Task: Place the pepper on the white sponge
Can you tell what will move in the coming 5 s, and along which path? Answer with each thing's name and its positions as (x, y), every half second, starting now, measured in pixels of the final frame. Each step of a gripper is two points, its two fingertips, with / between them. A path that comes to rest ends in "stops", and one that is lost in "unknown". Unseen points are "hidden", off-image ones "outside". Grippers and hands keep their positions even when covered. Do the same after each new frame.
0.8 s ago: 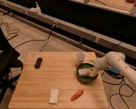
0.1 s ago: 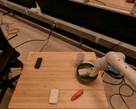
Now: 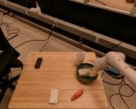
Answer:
robot's right gripper: (90, 75)/(89, 62) (90, 75)/(89, 62) (90, 75)/(89, 62) (90, 75)/(89, 62) (88, 75)/(86, 62) (85, 79)/(80, 65) (86, 89)/(75, 76) (87, 90)/(76, 78) (86, 95)/(73, 84) (84, 100)/(72, 89) (83, 99)/(77, 92)

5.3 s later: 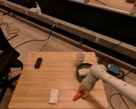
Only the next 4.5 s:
red pepper: (79, 95) (70, 88) (62, 81) (62, 81) (59, 83) (49, 93) (50, 95) (51, 96) (52, 95) (52, 95)
robot's right gripper: (82, 95)/(80, 93) (78, 84)/(78, 83) (64, 80)/(64, 79) (64, 80)/(64, 79) (61, 82)/(60, 82) (52, 92)/(51, 91) (50, 97)/(50, 96) (54, 95)/(53, 94) (56, 96)/(52, 91) (57, 97)/(51, 90)

